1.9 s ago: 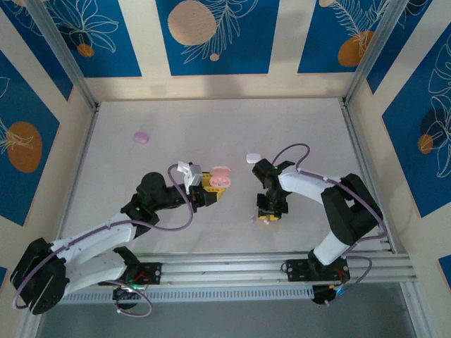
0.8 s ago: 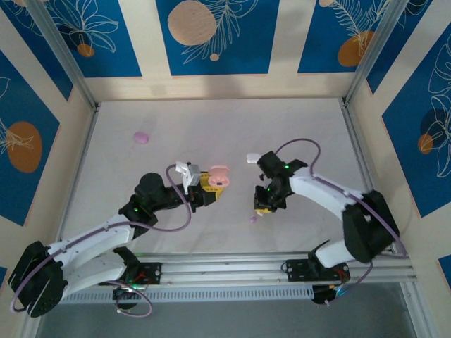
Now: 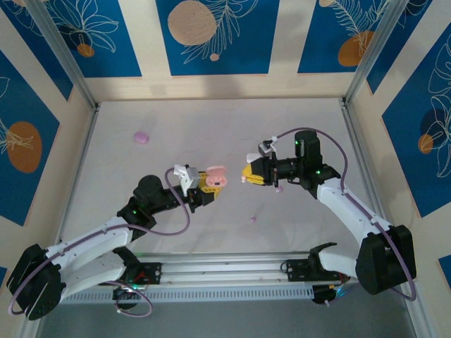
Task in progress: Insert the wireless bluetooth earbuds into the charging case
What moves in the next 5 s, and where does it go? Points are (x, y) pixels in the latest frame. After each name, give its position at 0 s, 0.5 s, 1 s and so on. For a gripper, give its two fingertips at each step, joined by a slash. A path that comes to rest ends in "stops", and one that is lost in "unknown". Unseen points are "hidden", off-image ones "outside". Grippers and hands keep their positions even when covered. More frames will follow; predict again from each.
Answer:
pink charging case: (216, 177) (219, 177) (223, 176) (228, 176) (230, 176) (230, 176) (230, 176) (228, 172) (226, 171) (221, 172) (220, 173)
pink earbud: (244, 179) (240, 178) (234, 178) (229, 178) (226, 178) (225, 178) (225, 178) (225, 175) (222, 176) (217, 177) (216, 177)
robot's left gripper: (216, 179)/(220, 187) (219, 178)/(223, 186) (227, 178)/(231, 185) (232, 176)/(235, 184) (232, 177)/(236, 184) (232, 176)/(236, 184) (231, 176)/(236, 184) (230, 174)/(234, 182) (225, 173)/(229, 181) (221, 174)/(226, 182) (219, 174)/(224, 182)
robot's right gripper: (243, 173)/(243, 175) (242, 171)/(242, 174) (236, 172)/(237, 174) (228, 174)/(230, 176) (227, 174)/(229, 175) (225, 174)/(228, 175) (225, 175)/(229, 176) (233, 175)/(239, 176) (278, 161)/(285, 165) (279, 164)/(286, 169) (275, 166)/(282, 170)

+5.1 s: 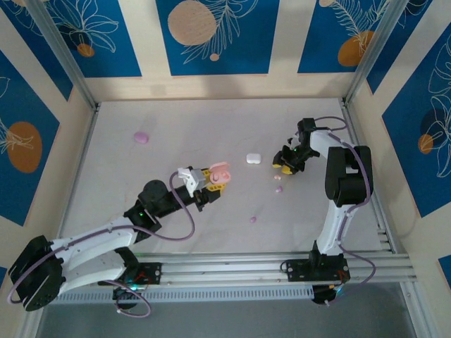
pink earbud: (277, 177) (274, 180) (269, 182) (266, 182) (266, 182) (266, 182) (266, 182) (266, 182) (262, 176) (254, 166) (242, 171)
robot's right gripper: (274, 166)/(281, 171) (272, 173)/(278, 177) (264, 177)/(270, 180) (264, 175)/(271, 177) (262, 179)/(269, 179) (263, 179)/(268, 179) (263, 179)/(268, 179) (263, 180)/(268, 180) (262, 178)/(266, 178) (253, 160)/(255, 161) (238, 169)/(240, 169)

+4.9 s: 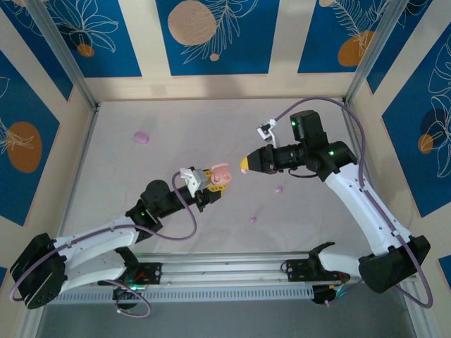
pink earbud: (244, 170) (234, 175) (230, 177) (229, 177) (229, 177) (229, 177) (228, 177) (228, 178) (228, 178) (228, 179) hidden
robot's right gripper: (242, 165)/(243, 166) (229, 174)/(231, 174) (227, 174)/(229, 174) (227, 173)/(229, 174) (228, 173)/(230, 173) (227, 172)/(229, 172) (227, 173)/(230, 172) (227, 173)/(232, 172) (235, 167)/(240, 166) (231, 153)/(240, 156) (225, 164)/(234, 167)

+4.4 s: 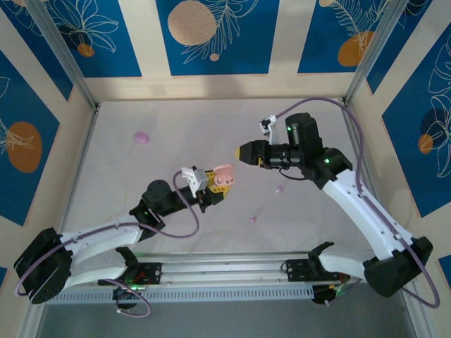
pink charging case: (224, 175) (224, 176) (224, 177) (224, 178) (223, 177) (226, 174) (239, 167) (241, 168) (243, 170) stops
robot's left gripper: (225, 177)/(229, 185) (225, 178)/(229, 186) (225, 177)/(229, 185) (226, 177)/(230, 185) (226, 175)/(231, 184) (225, 173)/(232, 186) (204, 164)/(218, 180) (189, 166)/(206, 179) (189, 168)/(206, 181) (190, 167)/(207, 179) (172, 151)/(192, 152)
robot's right gripper: (236, 155)/(244, 156) (225, 162)/(234, 166) (229, 174)/(236, 176) (226, 178)/(230, 182) (226, 177)/(229, 180) (227, 174)/(229, 176) (244, 165)/(247, 169) (244, 170)/(247, 174) (243, 167)/(249, 173) (249, 166)/(258, 173) (257, 163)/(268, 170)

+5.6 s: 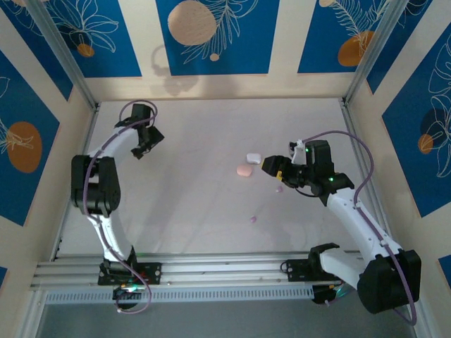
purple charging case: hidden (141, 137) (141, 137) (142, 139) (146, 147) hidden hidden hidden hidden (206, 207) (205, 206)
robot's left gripper: (143, 152)/(157, 140) (139, 143)/(151, 133) (136, 139)/(147, 130) (138, 141)/(146, 134) (141, 148)/(148, 143) (177, 175)/(185, 171) (198, 204)/(206, 198) (203, 213)/(212, 205) (182, 196)/(198, 184) (141, 190)/(158, 181) (140, 188)/(161, 182)
robot's right gripper: (262, 166)/(273, 173) (262, 167)/(273, 175) (260, 167)/(272, 176) (260, 168)/(272, 177) (264, 169)/(276, 178) (270, 178)/(281, 186) (271, 183)/(282, 191) (267, 189)/(278, 197) (243, 194)/(256, 193) (210, 217)/(221, 202) (204, 214)/(211, 203)

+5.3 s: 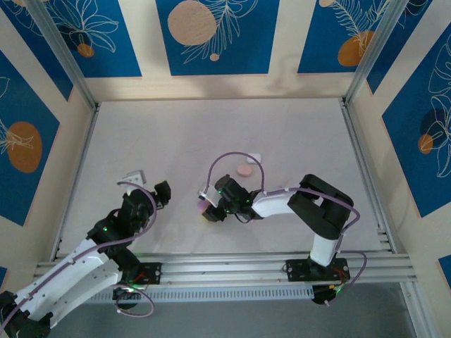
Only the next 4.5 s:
purple charging case: (204, 205) (217, 192) (226, 187) (228, 184) (226, 181) (225, 180) (227, 179) (227, 182) stops
robot's left gripper: (142, 187)/(163, 182) (173, 175)/(192, 180) (212, 176)/(220, 182) (225, 179)/(227, 180) (223, 174)/(225, 174) (223, 173)/(225, 172) (223, 173)/(225, 172) (216, 175)/(220, 186) (222, 183)/(224, 197) (223, 181)/(225, 194)
robot's right gripper: (204, 212)/(208, 205) (216, 198)/(218, 188) (223, 195)/(225, 184) (223, 190)/(226, 179) (229, 188)/(233, 173) (227, 189)/(230, 174) (228, 184)/(230, 175) (231, 189)/(231, 180) (230, 190)/(229, 182) (229, 190)/(228, 182)

